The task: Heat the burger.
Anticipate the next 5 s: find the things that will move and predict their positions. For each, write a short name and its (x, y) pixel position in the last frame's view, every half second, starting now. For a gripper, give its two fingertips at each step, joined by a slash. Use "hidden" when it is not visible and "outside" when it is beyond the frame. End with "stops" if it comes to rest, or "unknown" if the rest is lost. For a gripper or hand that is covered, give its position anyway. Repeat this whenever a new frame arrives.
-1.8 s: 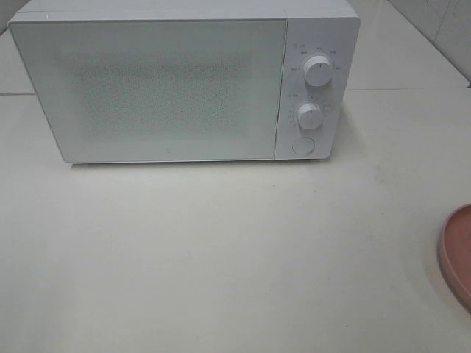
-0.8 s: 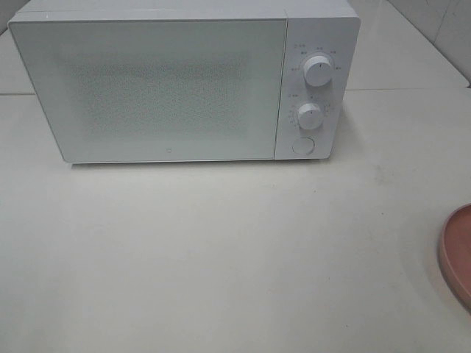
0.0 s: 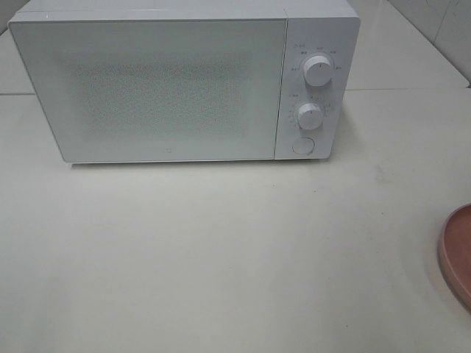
black robot gripper: outside outside outside (352, 115)/(358, 113) (332, 127)/(338, 125) (310, 145)/(316, 143) (300, 157)/(305, 156) (311, 117)/(316, 116) (300, 123)/(305, 122) (307, 117)/(313, 118) (316, 129)/(319, 133)

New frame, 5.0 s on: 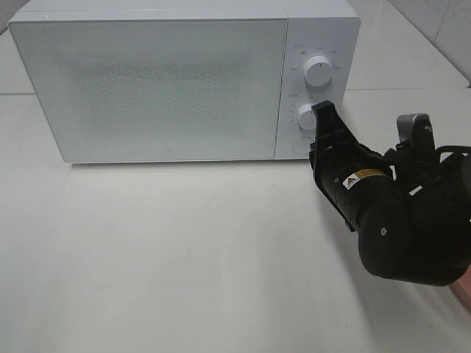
white microwave door: (158, 90) (158, 90) (158, 90) (158, 90) (158, 90) (158, 90) (158, 90) (158, 90) (149, 110) (116, 141) (70, 172)
black robot gripper: (316, 129)/(319, 133) (316, 142)/(317, 147) (312, 148)/(313, 154) (307, 145)/(307, 150) (306, 144)/(306, 150) (305, 145)/(305, 150) (303, 143)/(303, 149) stops

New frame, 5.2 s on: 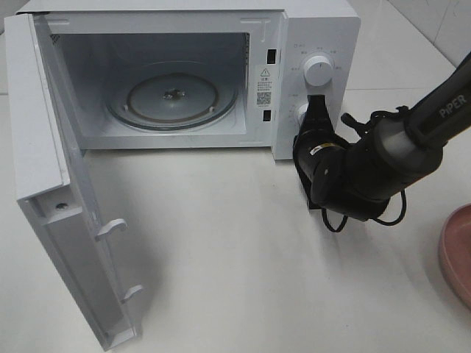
black robot gripper: (303, 140)/(303, 146) (305, 141)/(306, 146) (310, 164)/(313, 168) (327, 204)/(333, 205) (349, 238)/(359, 236) (393, 246)/(415, 242) (436, 254)/(470, 248) (422, 271)/(470, 262) (406, 283)/(470, 272) (412, 284)/(467, 275) (440, 284)/(463, 277)

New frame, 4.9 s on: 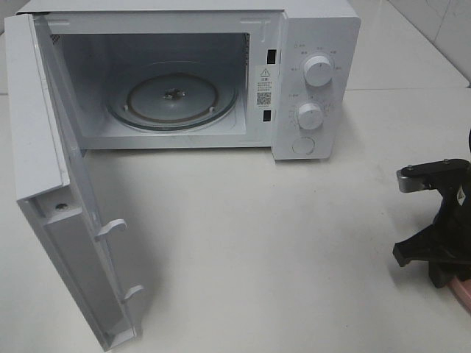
pink plate: (459, 256) (461, 252) (464, 249) (465, 243) hidden (456, 228) (447, 229) (426, 229) (399, 227) (360, 223) (322, 218)
burger: hidden hidden hidden hidden hidden hidden (458, 193) (435, 198) (394, 198) (342, 191) (303, 188)
black robot gripper: (438, 285)/(462, 278) (447, 278)/(465, 272) (457, 270)/(468, 266) (461, 260)/(470, 256) (457, 248)/(467, 242) (454, 236)/(462, 228) (449, 229)/(456, 221) (449, 223)/(455, 213) (425, 222)/(431, 211) (383, 214)/(388, 204) (351, 209)/(355, 199)

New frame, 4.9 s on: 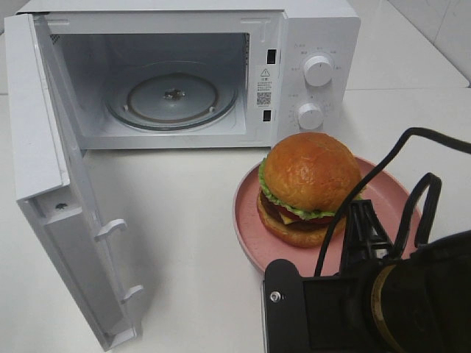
pink plate: (328, 219) (296, 214) (278, 203) (264, 183) (260, 167) (258, 157) (229, 147) (195, 134) (181, 127) (173, 115) (167, 102)
burger: (310, 189) (274, 182) (253, 176) (244, 154) (243, 138) (241, 130) (212, 121) (180, 110) (167, 103) (158, 88) (151, 75)
black robot gripper: (357, 211)/(361, 201) (329, 199)/(333, 189) (308, 184)/(313, 174) (303, 154)/(308, 144) (302, 133)/(306, 122) (296, 123)/(301, 113) (262, 115)/(266, 105) (222, 103)/(225, 93) (205, 93)/(208, 84) (190, 83)/(194, 75) (179, 75)/(183, 66)

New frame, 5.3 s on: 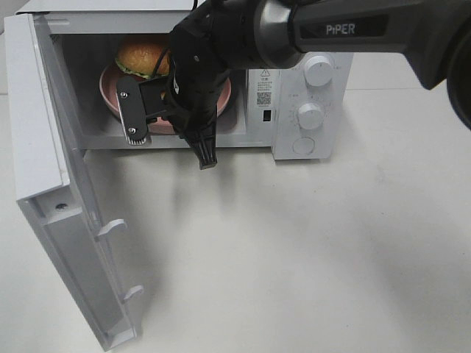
pink plate: (166, 95) (170, 82) (167, 86) (163, 90) stops
burger: (148, 68) (154, 59) (153, 64) (152, 70) stops
black robot gripper: (177, 71)/(181, 63) (181, 63)/(185, 54) (180, 67)/(185, 58) (180, 71)/(184, 62) (182, 78)/(184, 58) (185, 84)/(185, 51) (193, 87)/(194, 41) (214, 87)/(224, 31) (249, 96)/(273, 33) (309, 141)/(339, 80) (379, 191)/(412, 129)

